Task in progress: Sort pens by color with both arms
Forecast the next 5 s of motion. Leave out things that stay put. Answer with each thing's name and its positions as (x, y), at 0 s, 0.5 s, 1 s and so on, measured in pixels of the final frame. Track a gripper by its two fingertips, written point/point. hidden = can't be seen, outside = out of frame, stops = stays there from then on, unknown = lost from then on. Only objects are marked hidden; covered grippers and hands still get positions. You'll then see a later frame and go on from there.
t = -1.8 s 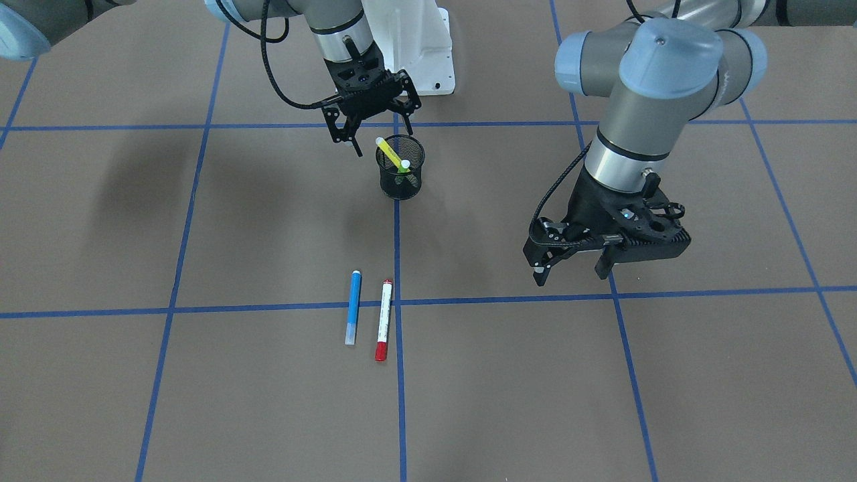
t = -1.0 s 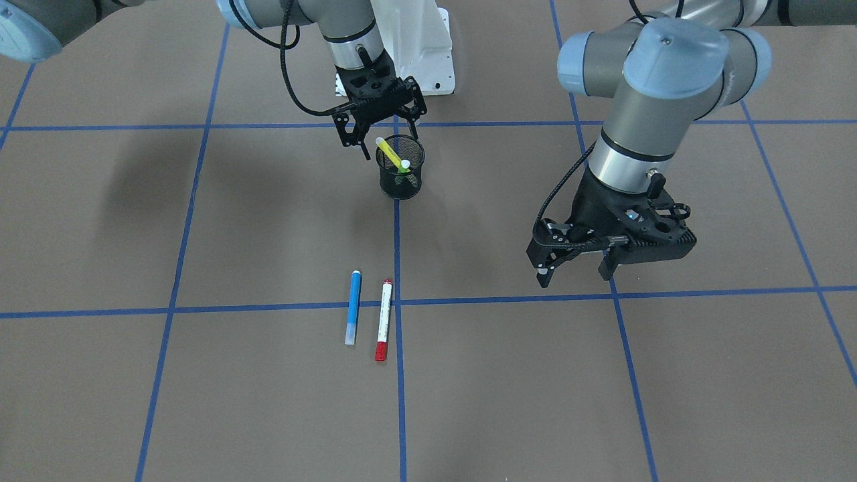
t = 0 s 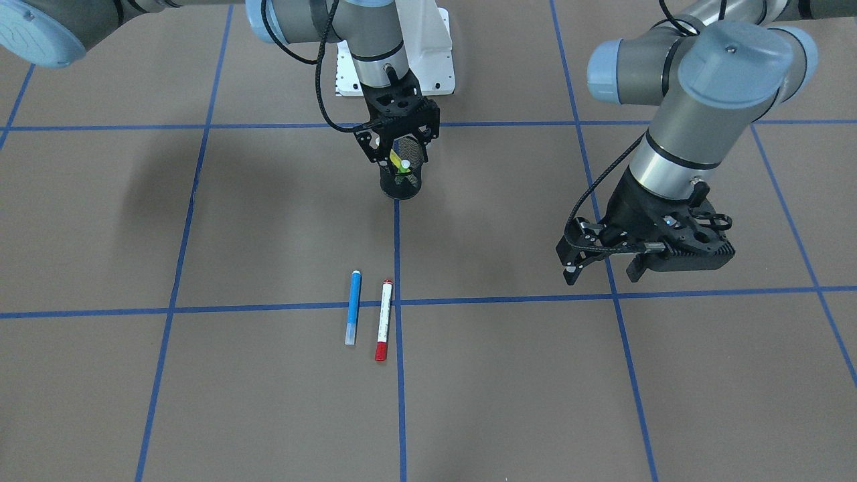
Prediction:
green marker: (402, 175) (402, 175) (402, 175) (402, 166) (403, 157) (402, 163) (399, 195) (395, 227) (398, 299) (408, 326) (414, 337)
robot's left gripper: (628, 278)/(570, 280) (630, 279)/(571, 281) (631, 278)/(573, 280) (631, 278)/(572, 280) (628, 275)/(570, 277) (625, 272)/(568, 274) (635, 275)/(577, 277) (656, 276)/(599, 280) (674, 279)/(617, 283) stops
robot's right gripper: (425, 159)/(392, 172) (419, 163)/(396, 173) (418, 165)/(398, 173) (414, 167)/(402, 172) (410, 155)/(401, 159) (406, 144)/(395, 148) (407, 169)/(395, 172) (395, 243)/(382, 243) (403, 295)/(391, 294) (417, 318)/(405, 317) (419, 325)/(408, 325)

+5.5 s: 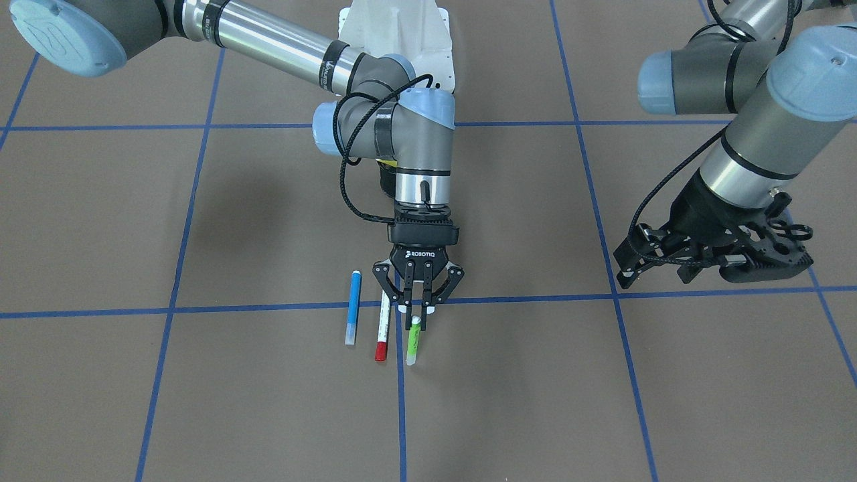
green marker: (414, 341) (419, 333) (424, 318) (422, 313) (403, 337) (395, 350) (404, 344) (413, 337) (420, 329) (427, 320) (429, 317)
robot's right gripper: (419, 330)/(408, 330) (425, 323)/(414, 322) (431, 303)/(421, 304) (432, 295)/(422, 296) (402, 332)/(390, 332) (404, 341)/(393, 341) (414, 334)/(403, 334) (426, 317)/(415, 317) (429, 296)/(419, 296) (439, 293)/(402, 295) (443, 294)/(385, 303)

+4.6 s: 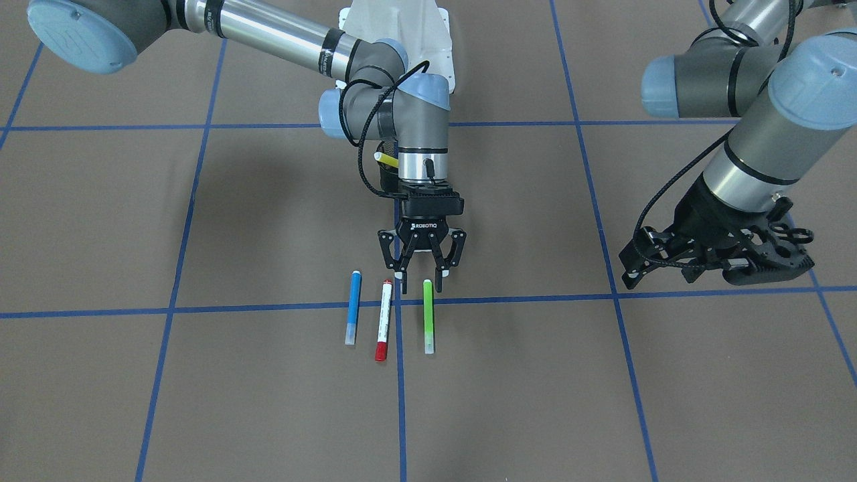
robot's left gripper: (683, 278)/(628, 283) (666, 270)/(611, 278) (562, 193)/(510, 201) (472, 132)/(420, 134) (445, 126)/(395, 111) (417, 146)/(373, 120) (411, 152)/(369, 125) (408, 158)/(368, 130) (404, 164)/(366, 139) (394, 165)/(365, 146) (391, 164)/(366, 147)
robot's right gripper: (447, 291)/(396, 295) (431, 293)/(370, 304) (341, 275)/(274, 291) (266, 256)/(201, 268) (253, 255)/(188, 268) stops

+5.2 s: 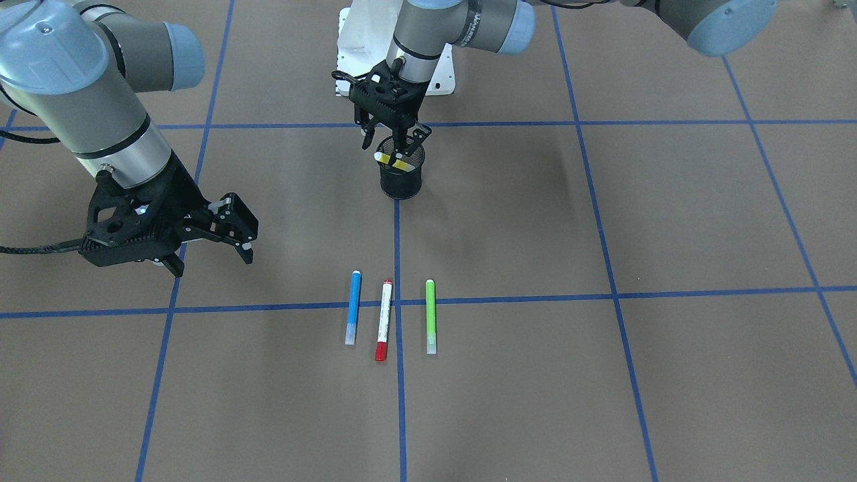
yellow marker: (396, 163) (396, 163) (392, 152) (386, 134) (408, 156) (440, 193) (459, 229) (467, 264) (474, 297) (476, 305) (476, 311)
black mesh pen cup: (400, 166) (400, 166) (395, 161) (387, 153) stops
robot's left gripper: (390, 164)/(367, 149) (387, 164)/(369, 152) (377, 153)/(369, 148) (375, 142)/(366, 136) (384, 153)/(375, 148) (438, 198)/(427, 194) (465, 264)/(454, 263) (484, 299)/(473, 300) (487, 319)/(477, 320) (488, 327)/(478, 328) (488, 333)/(479, 334)
robot's right gripper: (248, 259)/(184, 271) (245, 260)/(182, 271) (245, 260)/(182, 272) (248, 259)/(185, 271) (252, 257)/(189, 270) (255, 256)/(192, 268) (260, 254)/(197, 267) stops

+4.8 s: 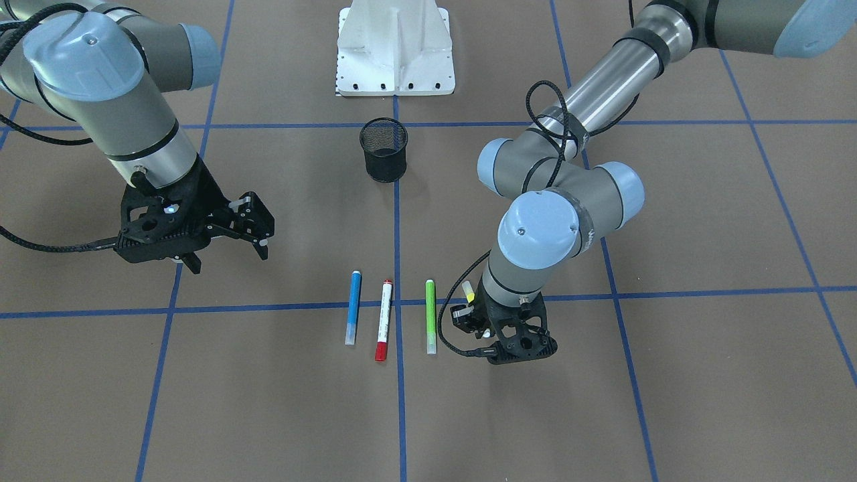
robot's left gripper: (488, 332)/(478, 333) (490, 336)/(480, 337) (490, 342)/(481, 344) (484, 342)/(472, 345) (496, 339)/(456, 346) (520, 339)/(467, 347) (647, 304)/(594, 308) (836, 247)/(778, 250) outside outside outside
robot's right gripper: (263, 255)/(201, 268) (262, 257)/(201, 270) (262, 258)/(200, 271) (262, 258)/(200, 271) (261, 259)/(200, 272) (239, 265)/(175, 278) (133, 271)/(62, 281) outside outside outside outside

